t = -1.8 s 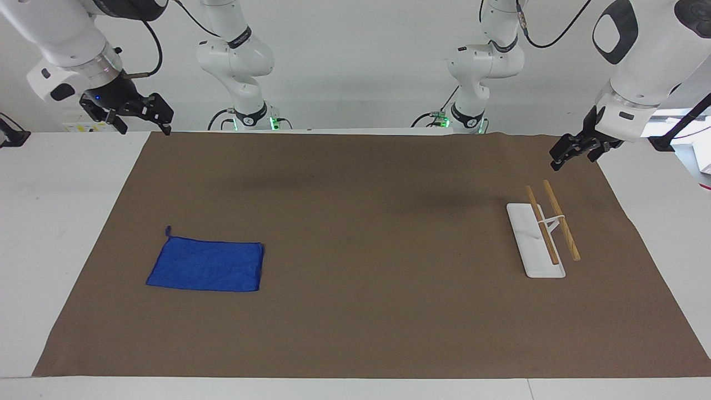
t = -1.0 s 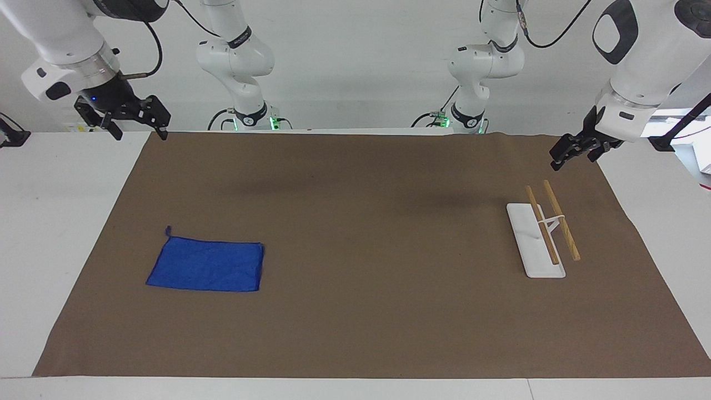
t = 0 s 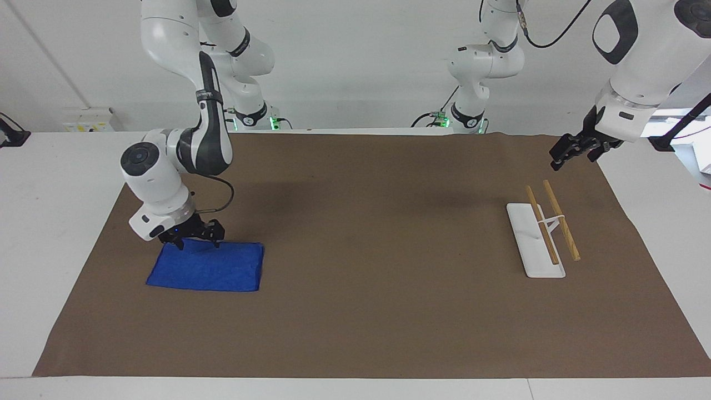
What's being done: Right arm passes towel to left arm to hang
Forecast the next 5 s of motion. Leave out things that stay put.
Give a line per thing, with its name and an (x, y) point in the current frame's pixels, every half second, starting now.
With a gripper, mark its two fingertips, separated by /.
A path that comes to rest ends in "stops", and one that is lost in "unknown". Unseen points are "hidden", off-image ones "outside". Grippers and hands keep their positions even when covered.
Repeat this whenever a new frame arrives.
blue towel: (207, 264) (207, 264) (207, 265) (212, 264) (238, 255) (299, 233) (375, 209) (410, 196) stops
robot's left gripper: (557, 167)/(591, 159) (557, 167)/(591, 159) (557, 167)/(591, 159) (557, 167)/(591, 159) (557, 167)/(591, 159) (561, 167)/(590, 153) (515, 195)/(523, 171) (460, 195)/(465, 170) (449, 202)/(455, 180) (443, 200)/(446, 181) (440, 199)/(437, 180)
robot's right gripper: (183, 247)/(216, 245) (191, 258)/(223, 256) (198, 261)/(221, 259) (209, 259)/(212, 259) (222, 248)/(223, 248) (292, 222)/(294, 222) (367, 200)/(368, 201) (407, 185)/(408, 186) stops

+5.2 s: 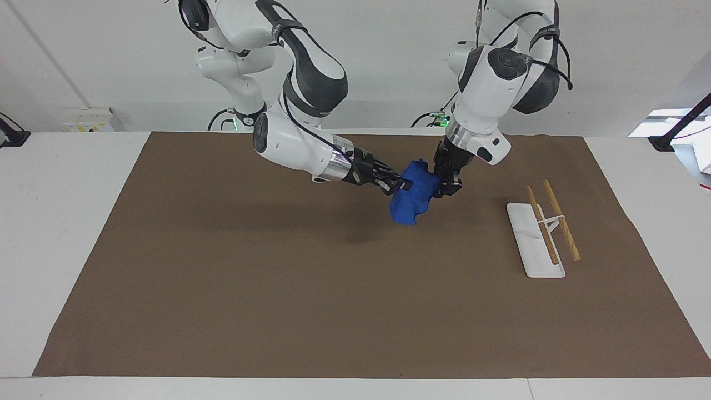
blue towel: (413, 193) (416, 194) (426, 199) (447, 208) (490, 208) (533, 225) (549, 224) (553, 224) (561, 222) (553, 228) (545, 230)
robot's left gripper: (438, 197)/(435, 181) (439, 193)/(438, 192) (443, 194)/(443, 193) (456, 185)/(456, 184) (515, 188)/(515, 187) (569, 203)/(569, 202) (590, 202)/(590, 201) (605, 202)/(605, 201) (617, 199)/(616, 198) (621, 205)/(616, 189) (606, 200)/(606, 176)
robot's right gripper: (408, 184)/(409, 185) (408, 184)/(409, 185) (406, 182)/(411, 187) (358, 192)/(385, 201) (259, 222)/(294, 224) (174, 198)/(216, 198) (133, 146)/(181, 148) (138, 138)/(184, 139) (136, 139)/(182, 140) (139, 140)/(184, 141) (146, 133)/(190, 136)

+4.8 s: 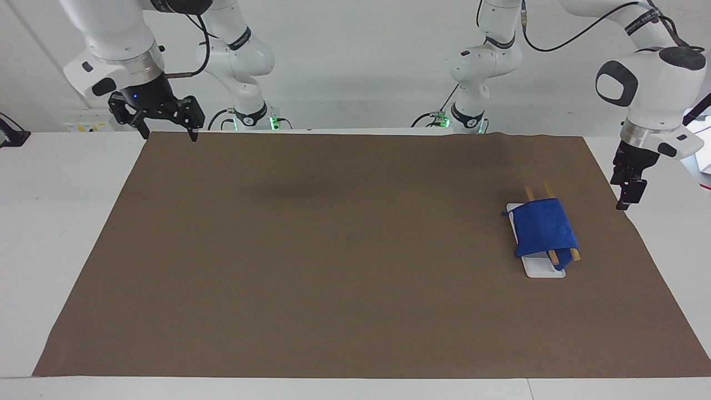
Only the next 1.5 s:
robot's left gripper: (623, 208)/(617, 185) (571, 167)/(591, 149) (565, 151)/(597, 143) (557, 140)/(594, 139)

